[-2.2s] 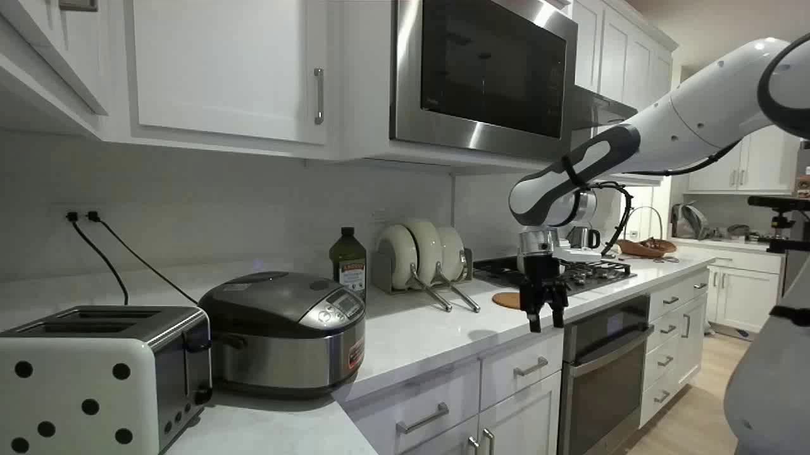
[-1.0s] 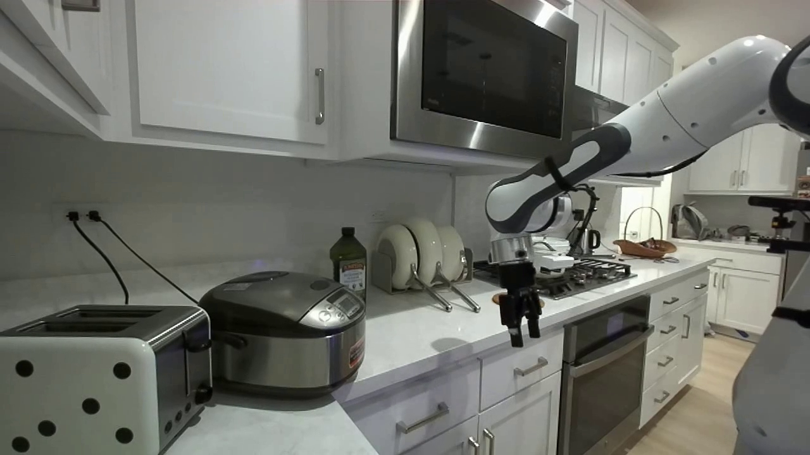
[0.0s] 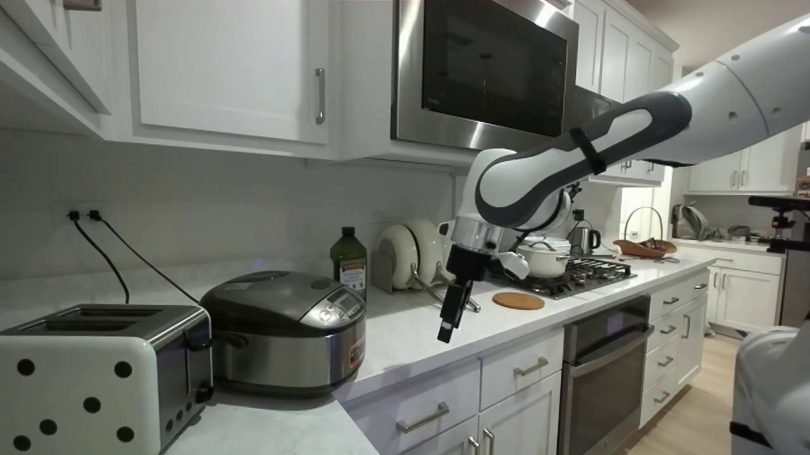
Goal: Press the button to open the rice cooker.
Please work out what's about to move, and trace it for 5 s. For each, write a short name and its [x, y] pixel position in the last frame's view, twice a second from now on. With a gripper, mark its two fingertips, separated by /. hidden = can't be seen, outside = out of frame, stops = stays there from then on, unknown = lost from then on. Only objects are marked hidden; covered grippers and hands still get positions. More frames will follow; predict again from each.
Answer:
gripper: [453, 327]/[444, 341] [423, 297]/[413, 307] [401, 271]/[389, 282] [380, 270]/[375, 275] [364, 275]/[363, 275] [342, 277]/[341, 278] [328, 278]/[328, 279] stops

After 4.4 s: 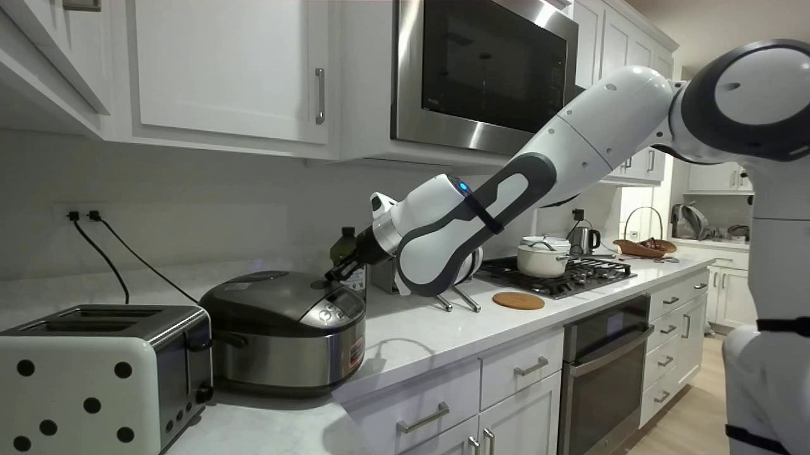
dark rice cooker lid: [272, 298] [272, 298] [272, 298] [272, 298] [272, 298] [272, 298] [272, 298] [272, 294] [262, 268] [221, 241] [221, 241]
gripper: [329, 276]/[329, 276] [328, 277]/[327, 277] [320, 283]/[320, 283] [319, 284]/[319, 284] [318, 284]/[318, 285] [318, 285]/[318, 286] [318, 285]/[318, 285] [320, 285]/[320, 285] [350, 285]/[350, 285] [375, 272]/[375, 273] [408, 268]/[408, 268]

